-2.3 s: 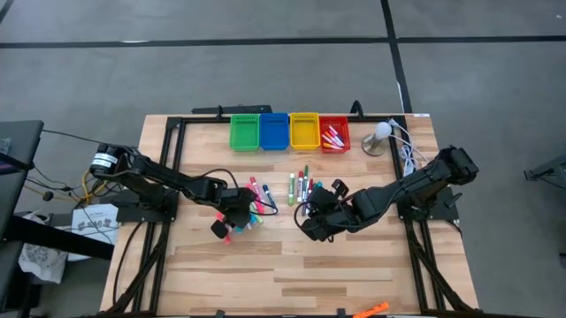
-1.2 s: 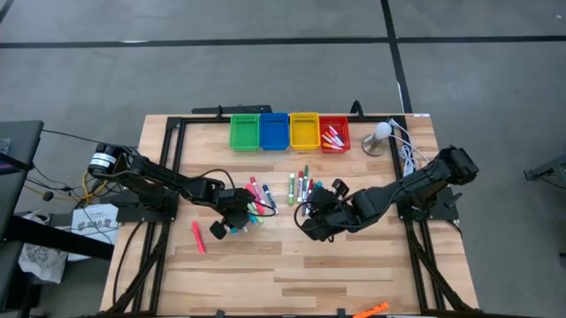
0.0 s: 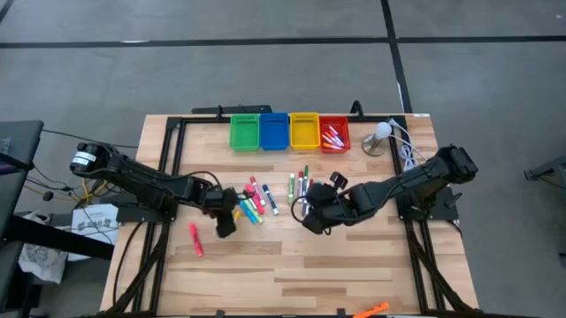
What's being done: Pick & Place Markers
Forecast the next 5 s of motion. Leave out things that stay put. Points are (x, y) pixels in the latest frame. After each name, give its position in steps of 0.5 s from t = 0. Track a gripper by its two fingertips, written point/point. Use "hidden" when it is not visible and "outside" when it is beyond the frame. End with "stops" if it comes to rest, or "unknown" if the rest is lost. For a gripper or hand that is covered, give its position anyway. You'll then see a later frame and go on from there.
pink marker: (195, 239) (203, 237) (209, 234) (213, 233) (217, 231) stops
yellow-capped white marker: (234, 221) (233, 222) (233, 222) (233, 222) (234, 222) (237, 221) (246, 207) (259, 185) (264, 181) stops
robot's left gripper: (231, 215)/(233, 219) (237, 215)/(240, 217) (234, 215)/(237, 217) (234, 217)/(238, 219) (237, 219)/(238, 220) (240, 219)/(242, 220) (252, 203)/(254, 203) (261, 175)/(262, 177) (266, 175)/(267, 178) stops
robot's right gripper: (309, 199)/(313, 192) (311, 184)/(314, 178) (310, 184)/(314, 177) (310, 184)/(313, 177) (308, 184)/(312, 178) (307, 184)/(310, 178) (297, 189)/(300, 182) (273, 207)/(274, 197) (265, 194)/(268, 180) (264, 189)/(264, 183) (262, 187)/(262, 186)

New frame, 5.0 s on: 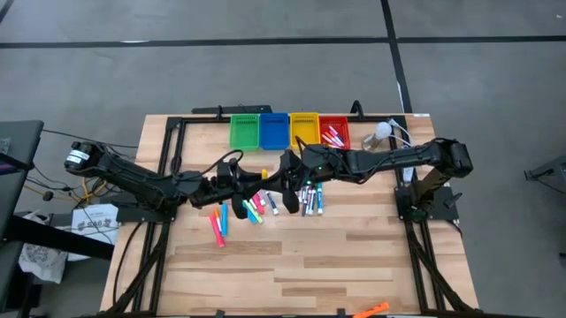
yellow-capped white marker: (264, 182) (265, 176) (300, 152) (334, 129) (333, 133) (331, 137) stops
robot's left gripper: (268, 175)/(269, 180) (257, 161)/(261, 172) (246, 161)/(249, 171) (246, 162)/(249, 170) (246, 164)/(249, 173) (230, 180)/(233, 189) (215, 199)/(223, 202) (215, 208)/(225, 210) (209, 216)/(219, 217) (213, 219)/(223, 219) (216, 220)/(225, 220)
robot's right gripper: (262, 187)/(262, 186) (265, 179)/(265, 178) (319, 135)/(320, 134) (336, 134)/(338, 133) (336, 137)/(344, 132) (328, 140)/(333, 134) (320, 155)/(324, 148) (315, 157)/(320, 151) stops

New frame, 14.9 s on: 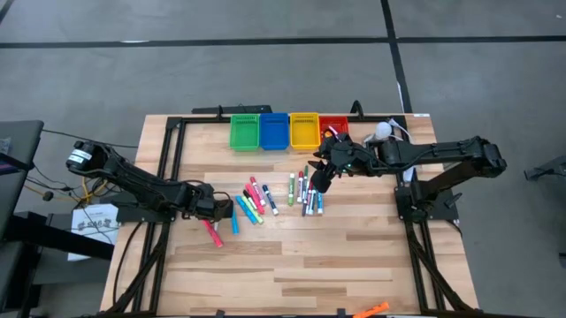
orange-capped white marker: (217, 219) (217, 219) (217, 218) (220, 213) (225, 203) (235, 190) (246, 177) (249, 168) (250, 157) (254, 149) (262, 150)
robot's left gripper: (216, 214)/(219, 214) (217, 214)/(220, 213) (218, 213)/(221, 213) (220, 208)/(223, 208) (225, 197)/(227, 197) (240, 185)/(242, 185) (248, 170)/(249, 171) (252, 165)/(252, 167) (249, 150)/(248, 153) (260, 146)/(259, 149) (265, 143)/(265, 146)
robot's right gripper: (309, 163)/(313, 156) (309, 163)/(313, 156) (309, 163)/(313, 156) (309, 163)/(313, 156) (309, 163)/(313, 156) (306, 161)/(310, 155) (305, 160)/(309, 154) (299, 156)/(304, 150) (290, 157)/(293, 150) (274, 165)/(275, 157) (272, 159)/(273, 149)

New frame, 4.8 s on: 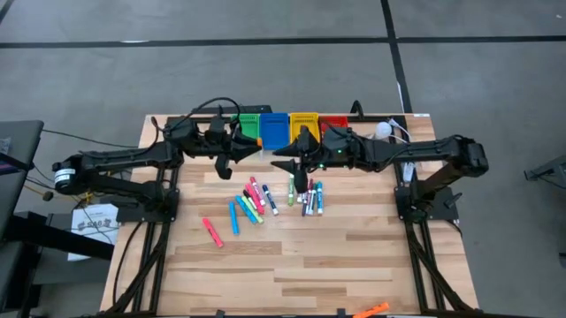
orange-capped white marker: (260, 150) (266, 149) (272, 153) (274, 153) (275, 151) (277, 145) hidden (334, 133) (334, 135) stops
robot's left gripper: (262, 144)/(262, 147) (268, 143)/(268, 146) (274, 146)/(274, 149) (277, 147)/(276, 150) (277, 144)/(275, 153) (266, 133)/(264, 148) (252, 133)/(253, 147) (248, 140)/(251, 152) (248, 141)/(251, 152) stops
robot's right gripper: (272, 162)/(273, 153) (270, 156)/(272, 145) (271, 158)/(272, 148) (271, 154)/(272, 152) (272, 154)/(272, 152) (273, 148)/(273, 146) (309, 130)/(310, 129) (334, 131)/(335, 130) (337, 135)/(340, 133) (332, 135)/(338, 132) (319, 129)/(325, 124)

